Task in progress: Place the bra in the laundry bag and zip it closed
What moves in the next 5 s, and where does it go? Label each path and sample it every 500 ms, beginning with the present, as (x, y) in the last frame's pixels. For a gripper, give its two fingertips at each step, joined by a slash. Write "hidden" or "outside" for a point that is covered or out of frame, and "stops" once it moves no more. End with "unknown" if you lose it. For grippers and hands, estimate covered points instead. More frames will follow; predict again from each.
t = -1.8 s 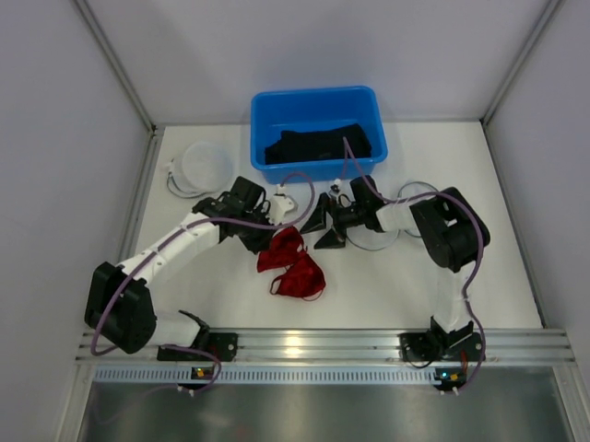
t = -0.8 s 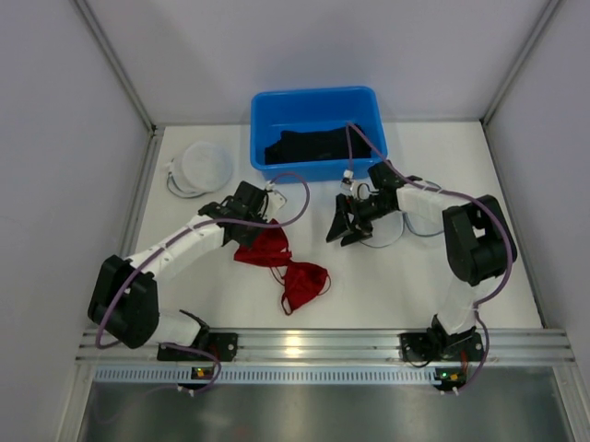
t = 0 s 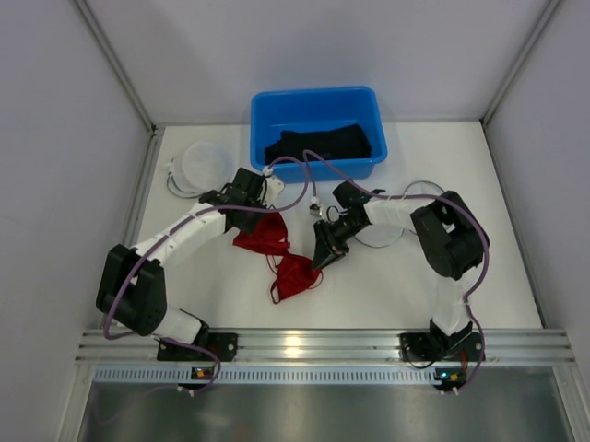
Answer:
red bra: (279, 253) (275, 247) (278, 251) (281, 259) (283, 262) (284, 262) (284, 257) (284, 237) (287, 235) (286, 241) (284, 246)
robot's left gripper: (248, 224)/(248, 224) (252, 220)/(252, 220) (270, 247)/(270, 247) (282, 266)/(282, 266) (284, 270)/(284, 270) (285, 270)/(285, 270) (281, 259)/(286, 268) (266, 231)/(278, 262) (277, 231)/(284, 262) (277, 237)/(281, 256) (276, 253)/(276, 254)
robot's right gripper: (312, 269)/(315, 270) (302, 259)/(302, 259) (297, 245)/(297, 245) (300, 249)/(304, 253) (310, 240)/(323, 248) (292, 244)/(305, 251) (292, 251)/(292, 251) (291, 242)/(291, 242) (293, 244)/(294, 245) (293, 244)/(294, 244) (298, 223)/(306, 234)

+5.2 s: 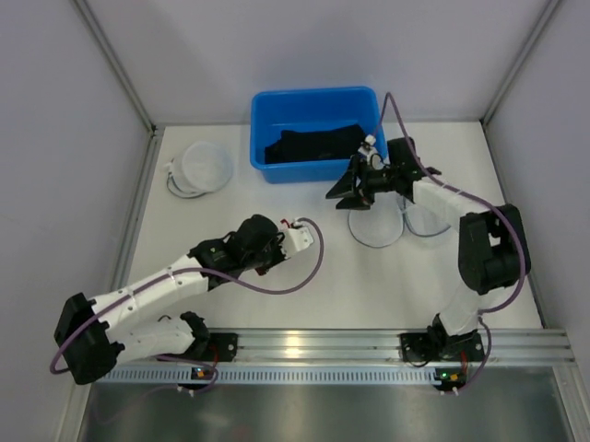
red bra: (277, 245) (294, 229) (290, 227) (310, 226) (331, 225) (350, 225) (349, 226) (324, 236) (331, 246) (336, 243) (335, 241)
round white mesh laundry bag: (402, 215) (402, 215) (402, 215) (378, 226) (355, 238) (334, 247) (338, 239) (313, 242) (308, 252) stops
robot's left gripper: (278, 251)/(279, 252) (294, 233)/(295, 234) (290, 232)/(291, 233) (289, 233)/(290, 233) (318, 231)/(318, 231) (354, 230)/(355, 230) (342, 235)/(343, 236) (312, 235)/(313, 236) (313, 239)/(331, 249) (323, 237)/(332, 241) (350, 249)/(353, 249)
robot's right gripper: (326, 197)/(336, 206) (431, 171)/(448, 170) (444, 213)/(452, 211) (385, 229)/(385, 229) (359, 232)/(359, 232) (365, 239)/(366, 238) (371, 234)/(371, 233) (359, 231)/(359, 231) stops

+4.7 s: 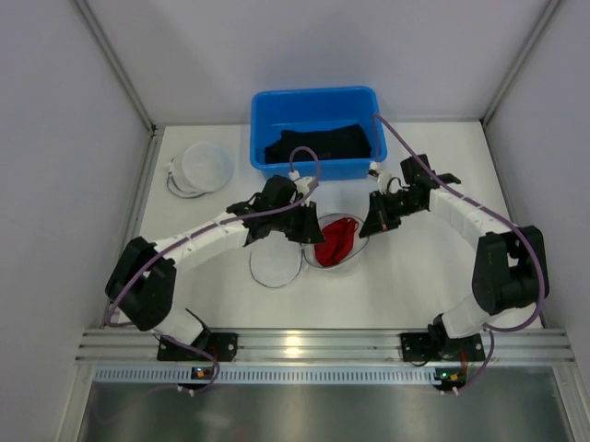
red bra: (336, 242) (335, 239) (335, 236) (336, 231) (340, 222) (340, 220) stops
round white mesh laundry bag: (310, 251) (310, 248) (310, 245) (311, 244) (318, 241) (321, 242) (327, 241) (333, 239) (333, 234) (335, 223) (338, 215)
robot's left gripper: (322, 241)/(325, 241) (342, 249)/(348, 250) (308, 217)/(325, 221) (256, 227)/(269, 240) (273, 219)/(280, 237) (287, 243)/(291, 253) (296, 248)/(296, 248) (303, 250)/(303, 250) (304, 248)/(304, 248) (303, 247)/(305, 242) (269, 203)/(281, 203)
robot's right gripper: (360, 235)/(361, 235) (359, 236)/(359, 236) (359, 241)/(359, 241) (359, 224)/(359, 224) (360, 207)/(360, 206) (352, 200)/(359, 194) (356, 185)/(375, 167) (382, 245)/(390, 210) (345, 281)/(339, 247) (333, 243)/(333, 241) (339, 216)/(340, 216)

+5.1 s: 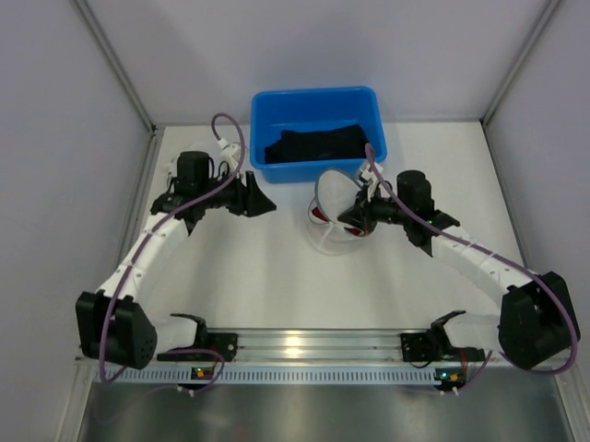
red bra: (337, 218) (341, 217) (345, 228) (344, 228) (341, 227) (339, 223) hidden hidden hidden hidden hidden
round white mesh laundry bag: (338, 214) (340, 208) (343, 212) (340, 212) (337, 214) (336, 215) (334, 219) (332, 224) (330, 228) (320, 231) (315, 233)
robot's left gripper: (264, 203)/(276, 206) (304, 232)/(318, 244) (317, 228)/(328, 236) (320, 225)/(322, 227) (312, 229)/(312, 229) (317, 242)/(317, 242) (320, 247)/(320, 247) (322, 251)/(322, 251) (320, 255)/(320, 255) (296, 251)/(296, 251) (304, 259)/(304, 259)
robot's right gripper: (339, 216)/(339, 216) (335, 210)/(336, 209) (329, 220)/(329, 220) (327, 218)/(327, 218) (328, 221)/(328, 221) (347, 207)/(359, 201) (345, 227)/(351, 207) (324, 256)/(326, 233) (325, 247)/(325, 246) (331, 243)/(331, 242) (330, 239)/(330, 216)

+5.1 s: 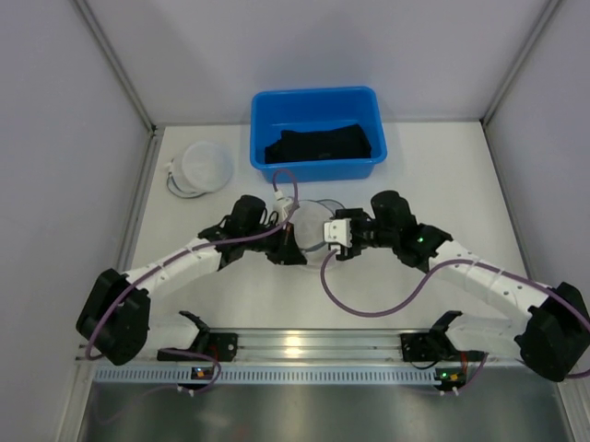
robot's left gripper: (306, 261)/(306, 261) (316, 260)/(316, 260) (300, 252)/(300, 252) (300, 259)/(300, 259) (313, 259)/(313, 259) (288, 248)/(288, 248) (304, 252)/(304, 252) (319, 248)/(319, 248) (295, 236)/(295, 236) (307, 239)/(307, 239) (316, 240)/(316, 240)
robot's right gripper: (330, 242)/(329, 220) (321, 257)/(318, 244) (324, 243)/(324, 243) (331, 238)/(330, 215) (319, 251)/(317, 242) (324, 231)/(324, 230) (328, 236)/(325, 217) (319, 237)/(318, 235) (327, 224)/(327, 223) (330, 230)/(328, 212) (322, 244)/(320, 230)

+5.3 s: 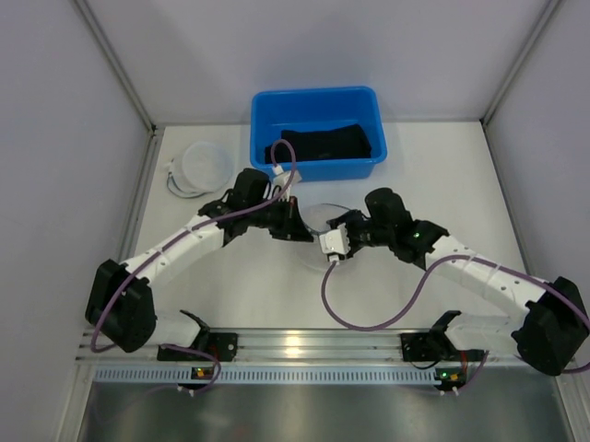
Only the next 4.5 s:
round white mesh laundry bag: (325, 237) (325, 234) (325, 232) (320, 229) (319, 232) (319, 236) (325, 237) (334, 208) (374, 175) (438, 147)
robot's left gripper: (313, 239)/(313, 239) (314, 243)/(314, 243) (318, 242)/(318, 242) (304, 238)/(304, 238) (316, 240)/(316, 240) (309, 242)/(309, 242) (299, 235)/(299, 235) (281, 219)/(295, 221) (257, 203)/(275, 204) (247, 196)/(268, 195)
robot's right gripper: (330, 236)/(327, 222) (331, 241)/(326, 218) (318, 233)/(318, 233) (332, 230)/(330, 217) (322, 239)/(319, 219) (320, 227)/(320, 226) (325, 223)/(324, 222) (337, 184)/(337, 183) (371, 144)/(371, 143) (470, 109)/(471, 108)

